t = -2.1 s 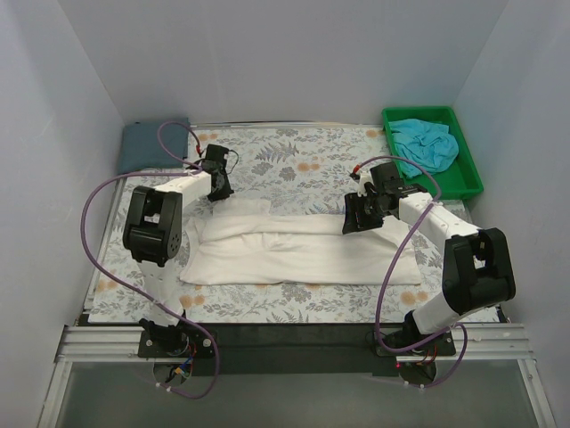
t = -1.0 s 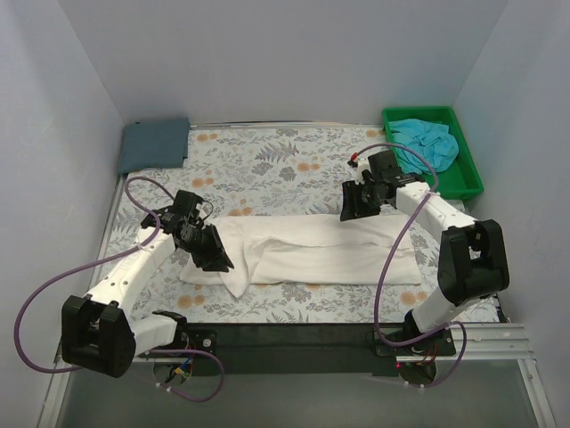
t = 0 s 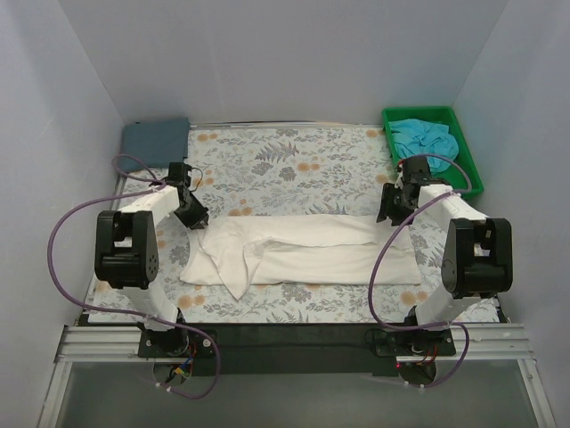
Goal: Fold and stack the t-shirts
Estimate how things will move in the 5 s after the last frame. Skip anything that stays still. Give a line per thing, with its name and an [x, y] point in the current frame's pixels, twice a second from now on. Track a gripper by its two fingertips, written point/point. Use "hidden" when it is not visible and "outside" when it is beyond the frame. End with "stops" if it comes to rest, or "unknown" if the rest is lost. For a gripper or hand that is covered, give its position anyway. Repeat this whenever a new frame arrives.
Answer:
white t-shirt: [298, 251] [291, 240] stops
robot's left gripper: [201, 227]/[206, 223] [190, 213]/[196, 207] [179, 218]/[194, 204] [191, 234]/[199, 227] [193, 232]/[199, 226] [193, 228]/[197, 225] [187, 223]/[190, 221] [185, 227]/[188, 226] [185, 227]/[188, 225] [204, 214]/[230, 207] [238, 223]/[262, 229]
robot's right gripper: [378, 220]/[392, 223] [385, 224]/[397, 229] [383, 218]/[396, 221] [383, 224]/[396, 228] [383, 229]/[396, 233] [383, 230]/[396, 234] [387, 230]/[399, 235] [389, 230]/[402, 234] [362, 225]/[375, 223] [380, 233]/[394, 233] [397, 232]/[409, 237]

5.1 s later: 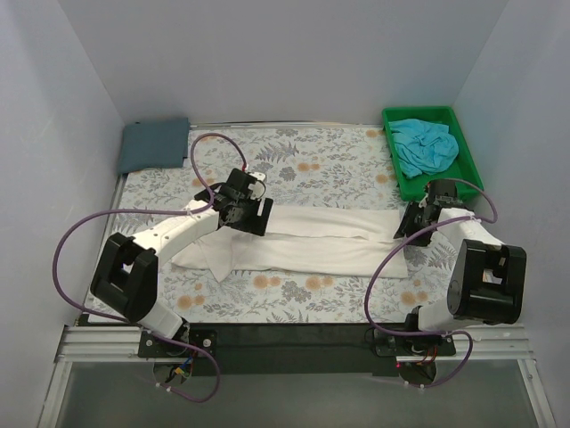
robot's left gripper: [241, 225]/[264, 231] [243, 232]/[262, 238] [245, 236]/[252, 238] [232, 235]/[246, 238] [233, 240]/[240, 240] [231, 243]/[234, 243] [223, 244]/[226, 245] [224, 243]/[228, 244] [227, 242]/[230, 243] [226, 242]/[230, 243] [227, 232]/[246, 232]
robot's right gripper: [396, 236]/[406, 242] [394, 237]/[403, 242] [377, 222]/[387, 223] [356, 225]/[366, 222] [357, 225]/[367, 222] [355, 223]/[364, 220] [352, 228]/[362, 224] [354, 230]/[364, 227] [358, 234]/[367, 231] [372, 238]/[382, 238] [378, 227]/[388, 228]

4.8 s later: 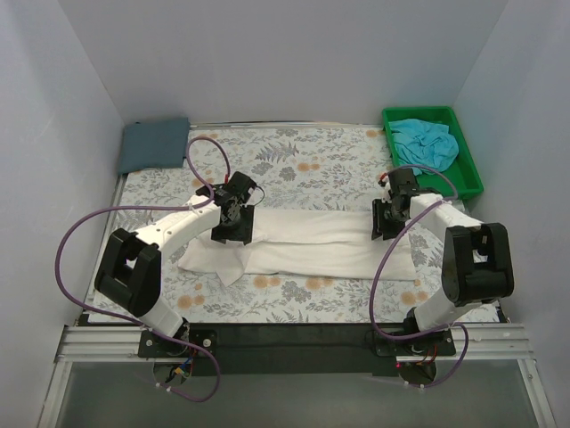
robot's left gripper: [225, 242]/[244, 243] [206, 212]/[217, 207] [201, 216]/[209, 210] [194, 212]/[211, 200] [222, 238]/[244, 231] [234, 252]/[246, 247] [238, 240]/[246, 237] [240, 226]/[244, 225] [237, 215]/[245, 215] [209, 217]/[232, 209] [206, 244]/[221, 230]
robot's right gripper: [373, 237]/[384, 238] [386, 219]/[395, 221] [395, 217]/[404, 221] [398, 209]/[409, 212] [361, 217]/[374, 217] [354, 226]/[367, 225] [355, 228]/[367, 227] [354, 228]/[367, 227] [355, 231]/[368, 230] [343, 230]/[355, 227] [303, 224]/[312, 220]

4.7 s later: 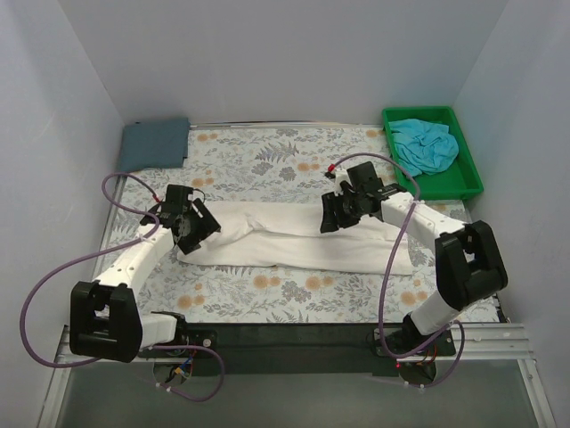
robot's left gripper: [201, 245]/[219, 230] [207, 247]/[221, 234] [200, 241]/[211, 229] [203, 240]/[210, 232] [204, 240]/[209, 235] [202, 235]/[207, 231] [202, 237]/[207, 232] [205, 237]/[209, 233] [199, 226]/[201, 225] [196, 223]/[202, 219] [194, 235]/[212, 222]
robot's right gripper: [321, 230]/[331, 226] [295, 230]/[302, 228] [297, 236]/[300, 234] [297, 236]/[300, 234] [297, 236]/[300, 234] [297, 236]/[300, 234] [297, 236]/[301, 234] [297, 236]/[301, 234] [297, 236]/[301, 234] [297, 236]/[301, 234] [285, 226]/[292, 222]

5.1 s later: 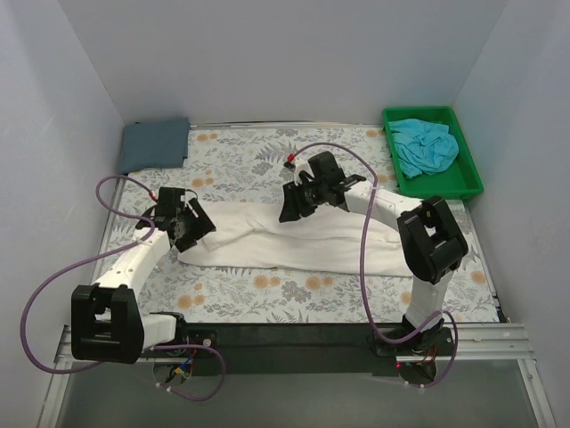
white t-shirt: [296, 237] [296, 237] [296, 238] [296, 239] [297, 239] [296, 237] [295, 234] [287, 229] [282, 226] [282, 223] [282, 219]
robot's left gripper: [196, 242]/[214, 229] [205, 252]/[217, 243] [210, 249]/[215, 245] [205, 255]/[208, 253] [195, 252]/[212, 239] [211, 229]/[231, 214] [216, 226]/[232, 215] [227, 169]/[246, 162] [227, 169]/[249, 163] [232, 182]/[255, 174] [244, 168]/[266, 162]
robot's right gripper: [279, 220]/[286, 217] [261, 226]/[267, 225] [260, 226]/[262, 226] [271, 234]/[272, 234] [279, 228]/[287, 226] [359, 225]/[371, 224] [368, 240]/[381, 241] [328, 281]/[339, 277] [324, 283]/[334, 276] [324, 294]/[332, 287] [300, 307]/[307, 298]

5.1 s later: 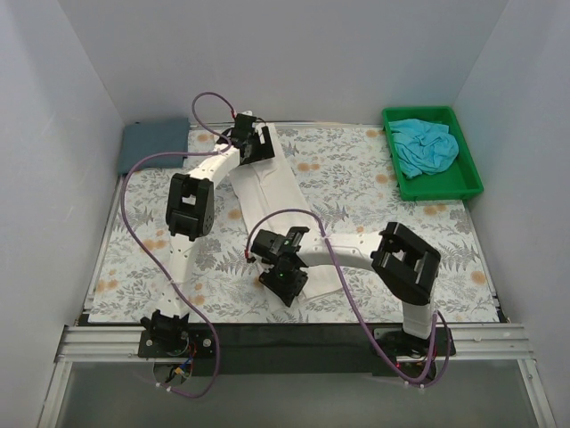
white t-shirt: [282, 218] [282, 216] [282, 216] [282, 216] [282, 216] [282, 216] [282, 216] [282, 216] [282, 216] [282, 216] [281, 232]
robot's left gripper: [249, 162]/[271, 156] [260, 156]/[284, 152] [233, 122]/[261, 113] [220, 206]/[249, 196] [239, 275]/[269, 266] [250, 300]/[275, 295] [257, 301]/[278, 296] [257, 302]/[277, 295] [251, 300]/[270, 292] [266, 299]/[273, 296] [259, 320]/[263, 320]
robot's right gripper: [287, 306]/[294, 297] [275, 290]/[283, 280] [280, 285]/[282, 282] [297, 283]/[300, 280] [322, 249]/[338, 243] [338, 278]/[349, 275] [336, 284]/[346, 282] [333, 283]/[343, 281] [333, 284]/[341, 282] [335, 284]/[338, 283] [344, 300]/[345, 300]

